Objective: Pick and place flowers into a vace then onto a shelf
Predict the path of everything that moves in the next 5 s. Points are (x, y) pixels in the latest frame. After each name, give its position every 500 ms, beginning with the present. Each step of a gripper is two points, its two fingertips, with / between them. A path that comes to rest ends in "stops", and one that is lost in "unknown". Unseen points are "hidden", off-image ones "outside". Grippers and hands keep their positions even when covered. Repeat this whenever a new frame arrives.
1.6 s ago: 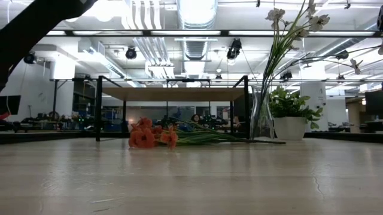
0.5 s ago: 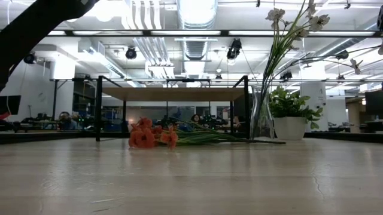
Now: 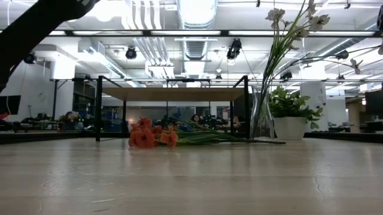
purple flower bunch: hidden hidden (333, 3) (332, 3) (333, 3) (320, 1) (295, 2) stops

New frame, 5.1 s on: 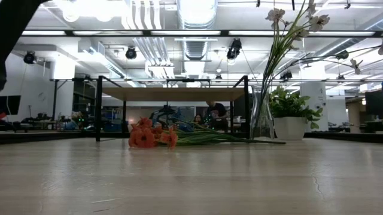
purple flower bunch: (293, 2) hidden hidden hidden hidden (257, 1) (257, 1) (249, 1) (240, 1) (237, 1) (237, 1)

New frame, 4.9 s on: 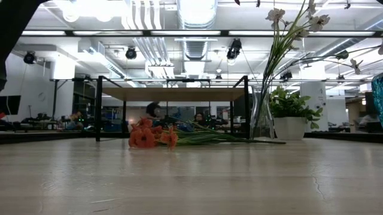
purple flower bunch: (237, 1) (237, 1) (253, 1) (299, 1) (299, 1) hidden hidden (299, 2) stops

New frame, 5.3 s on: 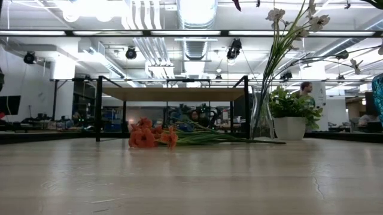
robot's left gripper: outside outside outside outside (98, 20)/(95, 13) (101, 27)/(99, 21) stops
robot's right gripper: outside outside outside outside outside outside outside outside/(192, 8) (193, 55)/(191, 61) (206, 96)/(203, 98) (213, 124)/(211, 123)

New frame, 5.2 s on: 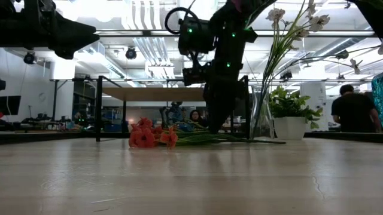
red flower bunch: (183, 136) (183, 135) (175, 127) (167, 120) (160, 101) (160, 39) (180, 7) (200, 2) (217, 3) (222, 6) (221, 10)
blue flower bunch: (206, 130) (206, 130) (201, 131) (196, 131) (190, 131) (185, 127) (183, 133) stops
robot's right gripper: (212, 132)/(210, 129) (214, 141)/(212, 138) (218, 144)/(217, 143) (214, 133)/(214, 133) (194, 87)/(194, 87) (188, 33)/(188, 33) outside outside outside (226, 8)/(226, 8) (229, 9)/(229, 9)

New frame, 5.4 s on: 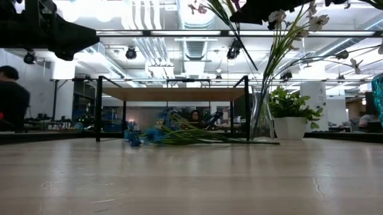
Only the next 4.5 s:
red flower bunch: (220, 14) (215, 25) (220, 32) (226, 38) (229, 44) (231, 47) (241, 56) (242, 57) (245, 38) (254, 52)
white flower bunch: (292, 51) (292, 51) (295, 52) (299, 54) (302, 57) (300, 57) (296, 58) (292, 56) stops
robot's right gripper: (230, 20)/(230, 20) (230, 33)/(230, 33) (233, 42)/(233, 42) (236, 51)/(236, 51) (240, 61)/(240, 61) (240, 61)/(241, 61) (241, 48)/(247, 52) (241, 20)/(248, 24) outside/(245, 2) (247, 12)/(252, 17)

